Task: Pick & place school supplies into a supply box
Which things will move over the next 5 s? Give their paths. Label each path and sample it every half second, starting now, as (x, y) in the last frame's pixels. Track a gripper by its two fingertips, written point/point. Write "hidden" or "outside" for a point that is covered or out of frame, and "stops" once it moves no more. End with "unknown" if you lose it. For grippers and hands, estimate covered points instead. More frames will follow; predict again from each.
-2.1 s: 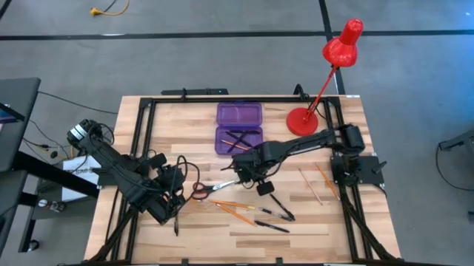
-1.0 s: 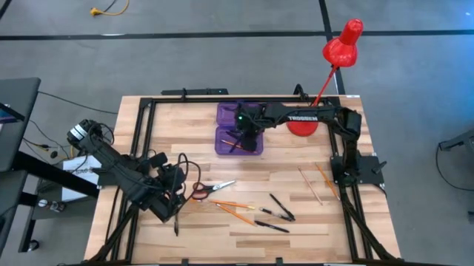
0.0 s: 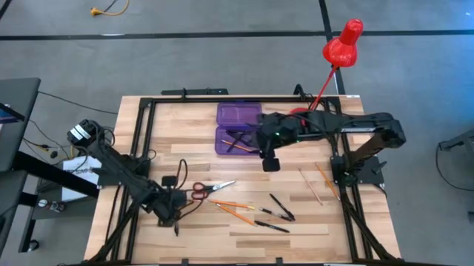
black pen with grip: (176, 220) (176, 220) hidden hidden hidden (216, 158) (233, 146) (242, 141) stops
robot's left gripper: (177, 200)/(176, 206) (177, 209)/(173, 214) (180, 211)/(176, 215) (180, 213)/(180, 214) (187, 210)/(187, 210) (206, 169)/(206, 169) (224, 142)/(224, 142) (234, 139)/(234, 139) (234, 140)/(233, 144) (223, 135)/(223, 142) (223, 143)/(223, 150)
robot's right gripper: (249, 152)/(248, 144) (251, 156)/(251, 149) (252, 157)/(251, 150) (252, 157)/(251, 150) (256, 158)/(255, 151) (266, 166)/(265, 160) (272, 176)/(273, 170) (284, 183)/(287, 178) (298, 193)/(302, 189) (308, 194)/(313, 191) (309, 190)/(316, 185)

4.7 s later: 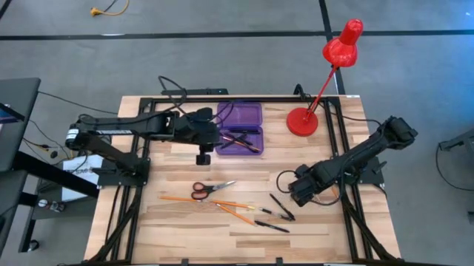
pale wooden pencil: (310, 186) (310, 186) (310, 186) (311, 185) (311, 185) hidden (265, 195) hidden hidden hidden hidden
robot's left gripper: (222, 137)/(222, 144) (223, 146)/(223, 153) (222, 150)/(222, 157) (219, 151)/(219, 158) (216, 149)/(216, 156) (213, 149)/(214, 156) (211, 149)/(212, 156) (211, 147)/(212, 154) (206, 149)/(207, 155) stops
robot's right gripper: (308, 194)/(313, 190) (307, 189)/(312, 185) (307, 189)/(312, 185) (309, 187)/(309, 187) (305, 186)/(305, 186) (287, 184)/(287, 184) (283, 184)/(283, 184) (267, 190)/(269, 186) (255, 192)/(256, 187) (251, 191)/(253, 186) (250, 193)/(251, 186)

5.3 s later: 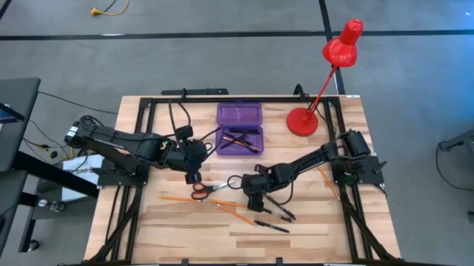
robot's right gripper: (250, 197)/(251, 190) (257, 192)/(257, 191) (256, 188)/(256, 188) (255, 183)/(255, 183) (251, 172)/(251, 172) (261, 190)/(259, 186) (265, 196)/(263, 189) (267, 199)/(265, 194) (266, 195)/(266, 194) (264, 194)/(264, 194) (260, 190)/(260, 190)

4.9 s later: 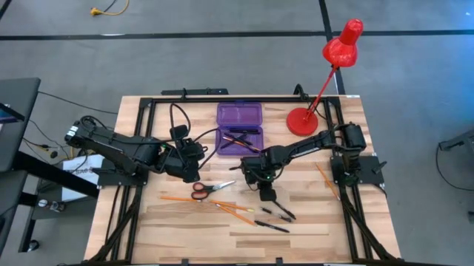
orange pencil with yellow eraser: (231, 205) (231, 205) (231, 205) (231, 205) (231, 205) (232, 205) (234, 203) (235, 201) (235, 199) (236, 198) (237, 190)
robot's right gripper: (261, 191)/(261, 190) (259, 187)/(259, 187) (253, 201)/(251, 196) (248, 207)/(246, 202) (245, 209)/(244, 204) (248, 212)/(248, 206) (254, 209)/(254, 204) (255, 205)/(255, 202) (252, 204)/(252, 201) (253, 200)/(253, 200) (252, 195)/(252, 194)

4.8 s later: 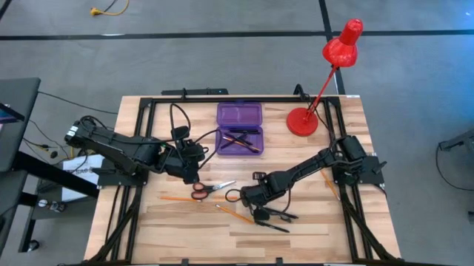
orange pencil with yellow eraser: (236, 197) (239, 180) (242, 154) (242, 135) (241, 143) stops
robot's left gripper: (200, 147)/(202, 154) (200, 147)/(202, 154) (200, 148)/(202, 154) (200, 146)/(202, 153) (200, 146)/(202, 153) (205, 152)/(206, 159) (219, 174)/(219, 180) (230, 176)/(230, 181) (231, 179)/(231, 184) (227, 183)/(226, 189) (225, 188)/(225, 194)
robot's right gripper: (254, 198)/(254, 198) (256, 183)/(256, 183) (260, 153)/(260, 153) (257, 143)/(258, 142) (256, 149)/(259, 142) (248, 184)/(248, 176) (259, 191)/(261, 184) (267, 196)/(269, 190) (268, 196)/(269, 194) (258, 196)/(258, 196) (250, 192)/(250, 192)

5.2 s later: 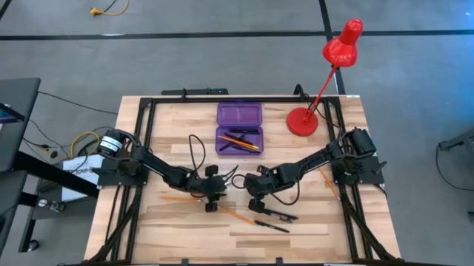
robot's left gripper: (226, 187)/(227, 193) (225, 191)/(225, 197) (224, 192)/(223, 198) (223, 195)/(222, 202) (223, 197)/(222, 203) (217, 194)/(216, 200) (218, 195)/(217, 201) (218, 196)/(218, 198) (221, 196)/(221, 196) (227, 195)/(227, 195) (219, 194)/(219, 194)
robot's right gripper: (249, 193)/(249, 192) (248, 206)/(248, 206) (248, 207)/(248, 203) (252, 211)/(252, 207) (251, 207)/(252, 206) (248, 200)/(248, 200) stops

